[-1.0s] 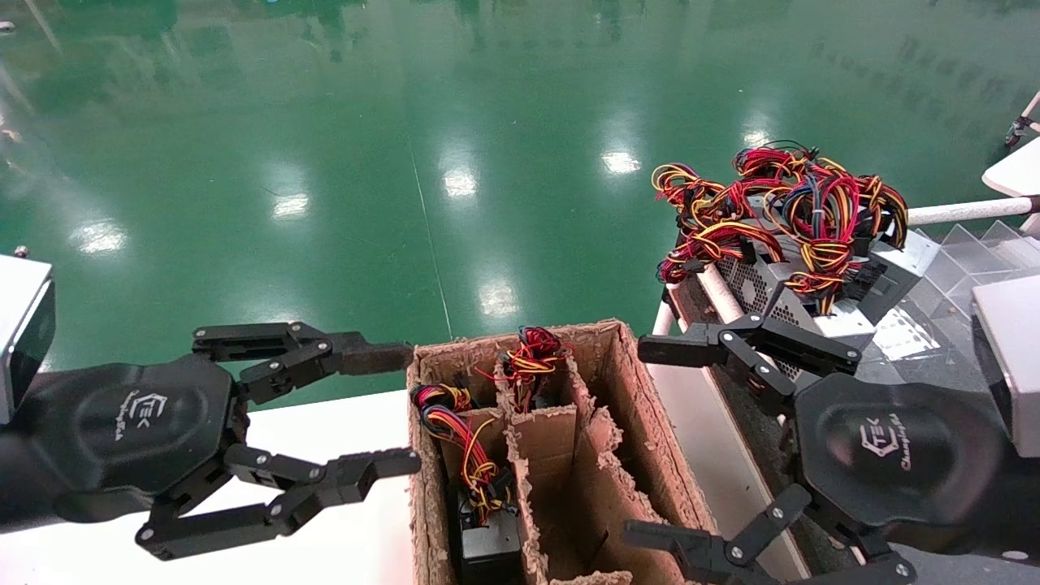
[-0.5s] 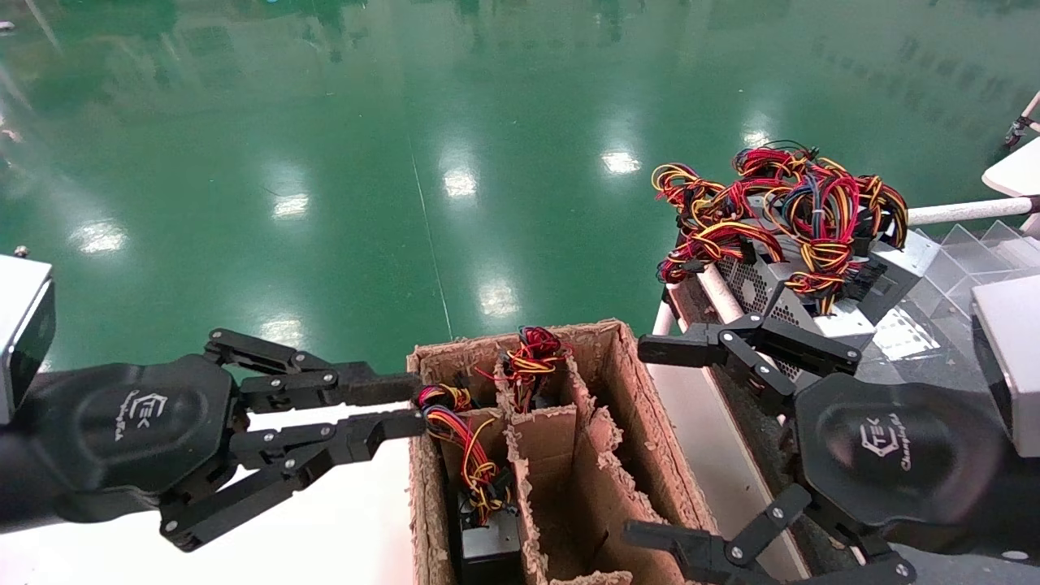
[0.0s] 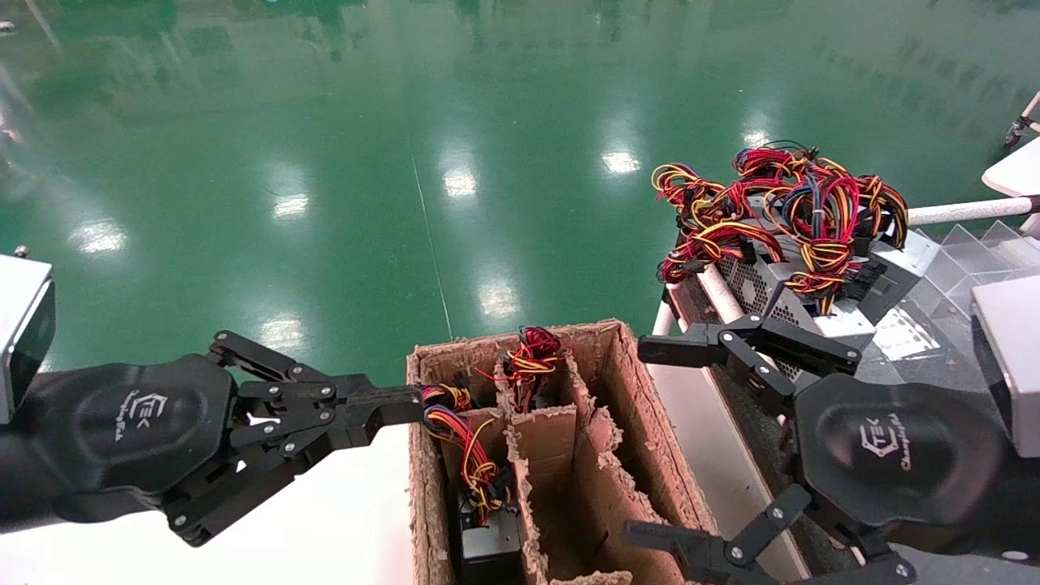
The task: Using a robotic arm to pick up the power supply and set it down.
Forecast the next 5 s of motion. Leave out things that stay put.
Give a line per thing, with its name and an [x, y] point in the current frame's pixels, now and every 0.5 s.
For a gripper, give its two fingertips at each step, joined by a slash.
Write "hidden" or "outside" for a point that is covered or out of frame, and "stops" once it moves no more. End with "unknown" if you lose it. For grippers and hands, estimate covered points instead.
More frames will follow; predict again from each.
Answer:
gray power supply with colored cables: [541, 419] [541, 419] [541, 419] [541, 419] [541, 419] [541, 419] [541, 414] [544, 383] [576, 271] [745, 135] [978, 155]
robot's left gripper: [424, 409]/[424, 397] [424, 413]/[424, 393] [419, 441]/[418, 369] [403, 479]/[403, 343] [390, 500]/[392, 331] stops
robot's right gripper: [626, 515]/[638, 377] [606, 421]/[633, 334] [562, 385]/[595, 328] [533, 376]/[564, 325] [526, 377]/[549, 339] [532, 367]/[542, 351] [535, 352]/[538, 347] [539, 299]/[542, 295] [610, 112]/[614, 107] outside outside

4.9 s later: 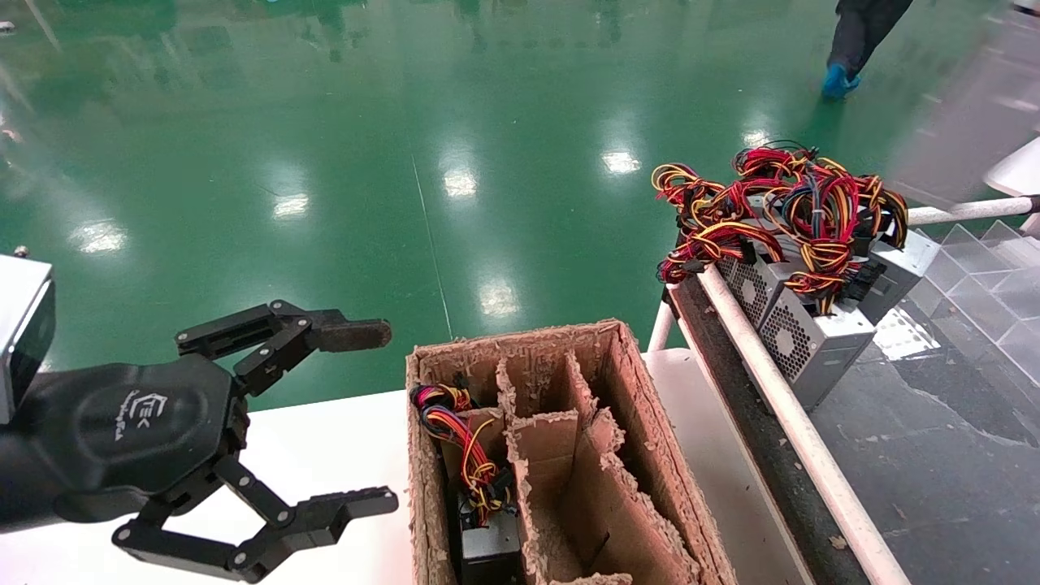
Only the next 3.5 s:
gray power supply with colored cables: [970, 120] [1008, 296] [975, 330] [930, 322] [886, 314] stops
robot's right gripper: outside outside outside [991, 183]/[996, 181] [949, 185]/[955, 182] [950, 193]/[970, 184] [981, 158]/[1030, 136] [939, 153]/[1002, 113]

